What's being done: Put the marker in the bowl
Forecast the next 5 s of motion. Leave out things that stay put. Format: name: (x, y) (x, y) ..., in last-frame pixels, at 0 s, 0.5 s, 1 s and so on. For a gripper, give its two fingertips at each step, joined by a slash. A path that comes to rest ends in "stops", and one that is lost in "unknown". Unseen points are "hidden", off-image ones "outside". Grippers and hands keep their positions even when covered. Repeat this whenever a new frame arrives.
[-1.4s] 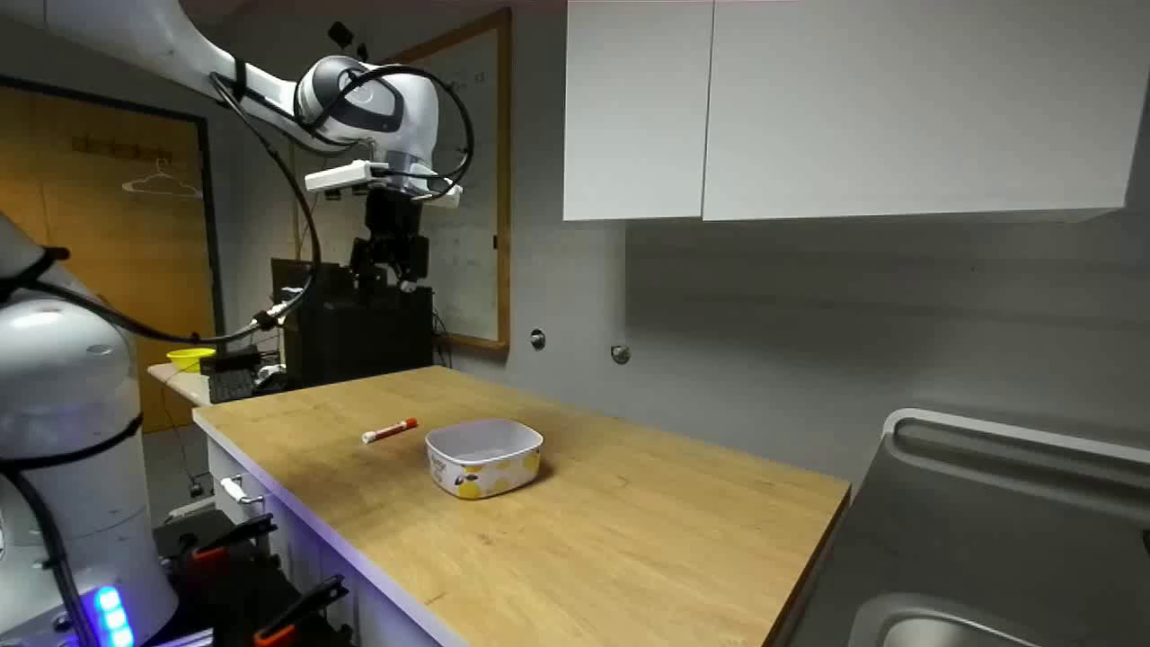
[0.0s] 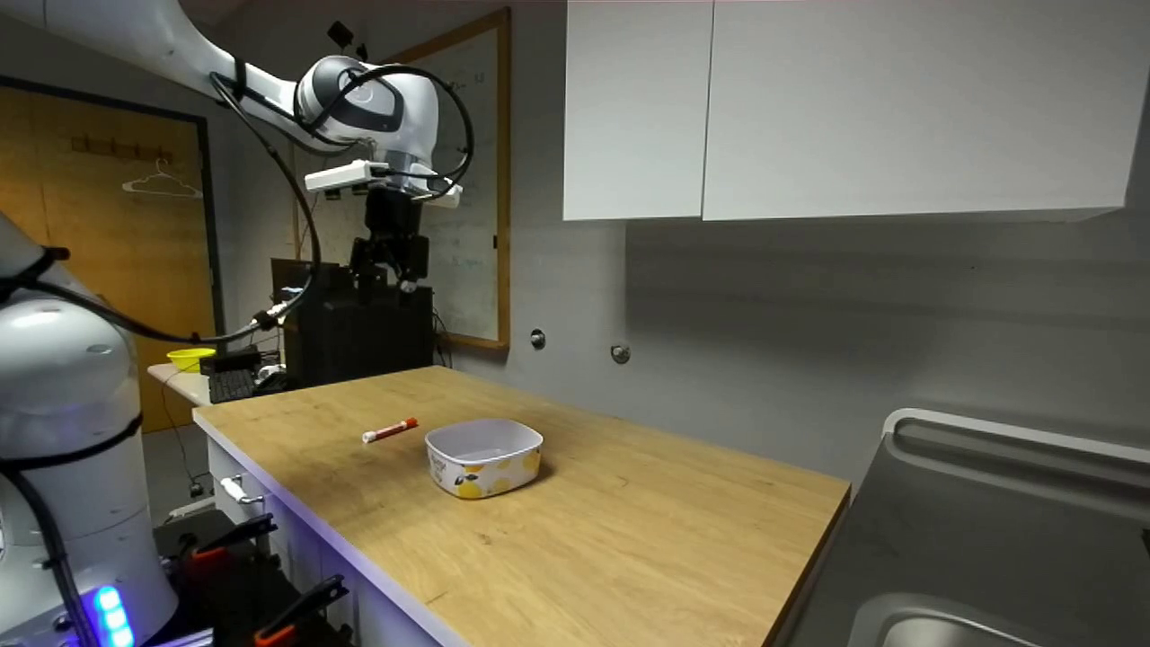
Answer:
gripper: (402, 307)/(365, 306) (404, 309)/(366, 308) (392, 326)/(352, 330) (368, 353)/(325, 355) (354, 363)/(310, 363) (361, 366)/(317, 365) (381, 393)/(339, 388) (404, 414)/(365, 407) (409, 434)/(371, 426) (399, 436)/(381, 432) (390, 433)/(386, 432)

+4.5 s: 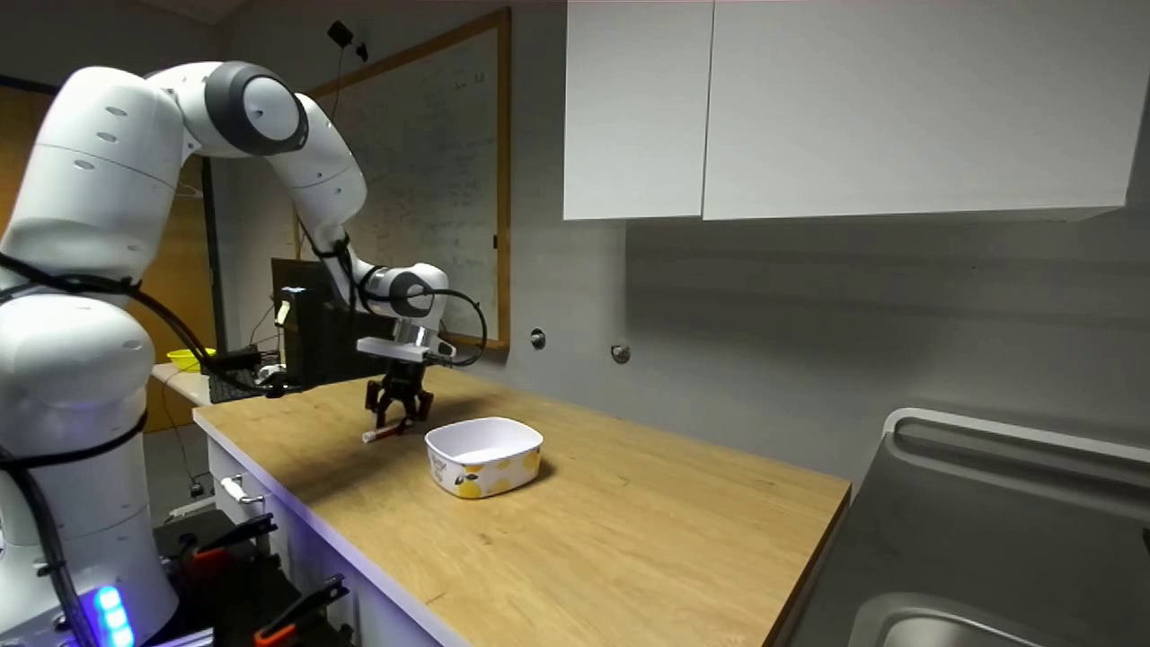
red and white marker: (388, 430) (389, 414) (390, 399) (401, 374) (437, 362) (458, 369) (456, 403) (453, 423) (470, 453) stops
gripper: (400, 436)/(381, 432) (390, 433)/(386, 432) (392, 417)/(388, 417) (406, 381)/(401, 381) (448, 369)/(444, 369) (468, 380)/(464, 380) (466, 420)/(461, 418) (462, 440)/(457, 438) (467, 443)/(451, 437) (477, 437)/(441, 425) (467, 401)/(427, 392)

